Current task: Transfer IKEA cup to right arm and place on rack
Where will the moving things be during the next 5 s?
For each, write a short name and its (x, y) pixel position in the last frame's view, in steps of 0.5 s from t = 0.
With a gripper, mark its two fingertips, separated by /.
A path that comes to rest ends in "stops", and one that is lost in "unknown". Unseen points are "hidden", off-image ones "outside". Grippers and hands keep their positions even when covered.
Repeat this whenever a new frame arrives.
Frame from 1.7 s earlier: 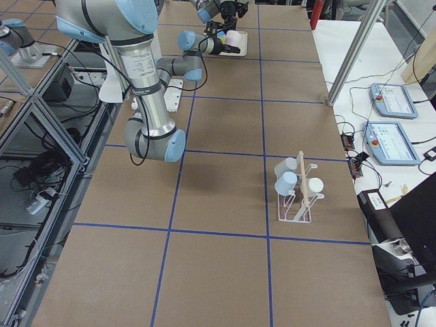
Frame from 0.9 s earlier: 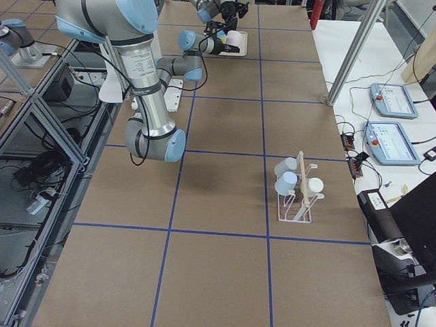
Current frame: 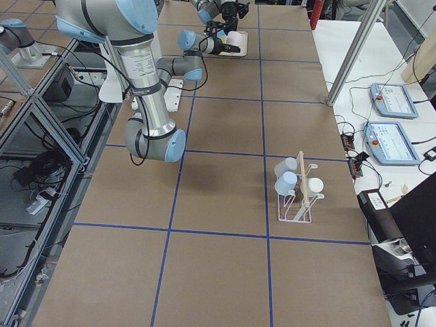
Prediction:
pink cup: (234, 42) (234, 42) (234, 42) (234, 42) (236, 42) (245, 49) (257, 59) (277, 76) (297, 100) (314, 126) (331, 151)
robot's left gripper: (233, 43)/(233, 43) (234, 44)/(234, 43) (234, 44)/(234, 43) (234, 44)/(234, 43) (234, 43)/(237, 38) (240, 33)/(242, 26) (242, 30)/(242, 26) stops
robot's right gripper: (227, 50)/(240, 51) (227, 50)/(240, 51) (228, 50)/(239, 51) (229, 50)/(239, 51) (230, 51)/(240, 51) (234, 51)/(244, 51) (248, 63)/(257, 63) (270, 85)/(280, 81) (294, 108)/(307, 99) (319, 138)/(333, 128) (329, 157)/(342, 146)

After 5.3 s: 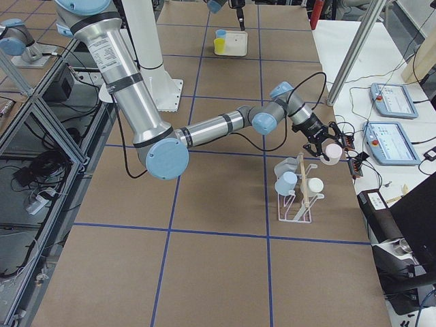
pink cup: (331, 154) (329, 158) (326, 159) (323, 161) (321, 161) (320, 160) (318, 160) (315, 161) (312, 163) (308, 167) (307, 167)
robot's right gripper: (329, 160)/(342, 149) (327, 164)/(339, 153) (324, 167)/(336, 156) (321, 168)/(333, 157) (321, 167)/(332, 156) (321, 165)/(331, 154) (318, 166)/(329, 155) (315, 166)/(325, 155) (313, 168)/(323, 157) (309, 169)/(323, 155) (308, 165)/(324, 150)

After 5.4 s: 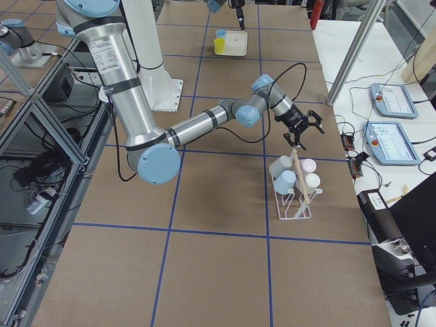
light blue cup: (221, 36) (221, 36) (221, 36) hidden hidden hidden hidden hidden (230, 29) (234, 23) (240, 14)
robot's left gripper: (244, 30)/(242, 27) (246, 22)/(242, 22) (246, 12)/(241, 17) (237, 21)/(232, 26) (229, 28)/(223, 33) (225, 28)/(220, 33) (225, 32)/(222, 35) (224, 34)/(224, 35) (231, 28)/(230, 28) (241, 23)/(240, 23) (242, 16)/(242, 16)
robot's right gripper: (306, 148)/(322, 133) (286, 123)/(305, 114) (266, 101)/(281, 102) (257, 84)/(267, 92) (254, 84)/(264, 92) (254, 85)/(264, 93) (254, 85)/(264, 94) (254, 86)/(264, 94) (252, 87)/(262, 95) (255, 82)/(265, 91) (255, 75)/(266, 83)

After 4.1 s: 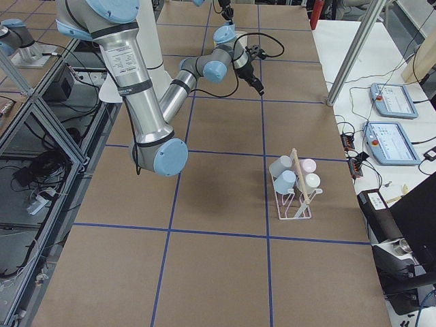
light blue cup: (230, 29) (235, 21) (241, 12) (242, 19) (242, 26) (242, 32) (241, 34) (240, 37) (240, 39) stops
robot's left gripper: (233, 26)/(233, 26) (242, 23)/(242, 23) (241, 14)/(241, 14) (239, 21)/(239, 21) (240, 30)/(240, 30) (240, 34)/(240, 34) (238, 36)/(238, 36) (237, 37)/(238, 37) (238, 40)/(239, 40) stops
robot's right gripper: (252, 86)/(262, 94) (256, 81)/(266, 89) (254, 73)/(265, 81) (248, 67)/(260, 73) (242, 59)/(254, 63) (236, 51)/(248, 53) (234, 49)/(247, 50) (233, 49)/(246, 50) (232, 49)/(246, 49) stops

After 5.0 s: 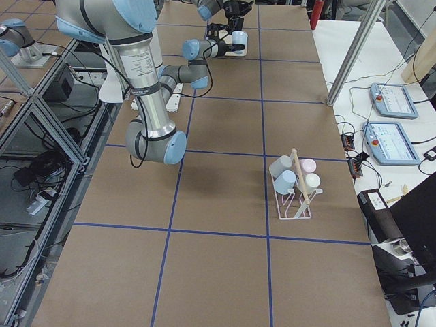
light blue cup: (239, 42) (239, 42) (238, 43) (239, 46) (247, 65) (261, 95) (274, 124) (279, 148) (282, 169) (285, 186) (288, 188)
robot's left gripper: (238, 42)/(238, 42) (238, 42)/(238, 42) (236, 42)/(239, 39) (236, 40)/(242, 33) (238, 36)/(241, 32) (238, 35)/(238, 35) stops
robot's right gripper: (231, 47)/(244, 47) (232, 49)/(244, 48) (233, 50)/(243, 50) (233, 52)/(243, 51) (245, 66)/(254, 65) (264, 89)/(274, 85) (273, 129)/(286, 122) (271, 170)/(285, 160) (277, 188)/(291, 176) (283, 196)/(295, 184) (292, 198)/(303, 186)

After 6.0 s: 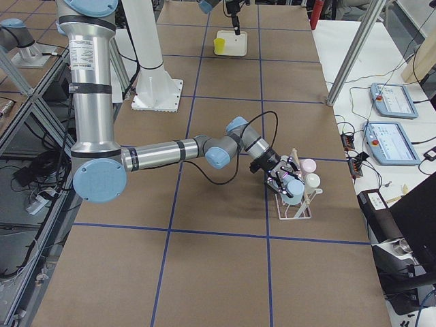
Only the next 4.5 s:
robot's left gripper: (239, 35)/(238, 35) (239, 35)/(238, 35) (239, 35)/(238, 35) (239, 35)/(238, 35) (239, 36)/(238, 35) (239, 36)/(238, 35) (239, 35)/(238, 35) (237, 29)/(234, 30) (237, 22)/(233, 26) (233, 29)/(229, 34)
robot's right gripper: (293, 197)/(303, 186) (293, 198)/(303, 186) (293, 196)/(303, 185) (295, 196)/(305, 185) (295, 195)/(305, 184) (292, 195)/(306, 179) (293, 189)/(307, 172) (283, 175)/(301, 161) (262, 150)/(280, 149) (248, 128)/(263, 136)

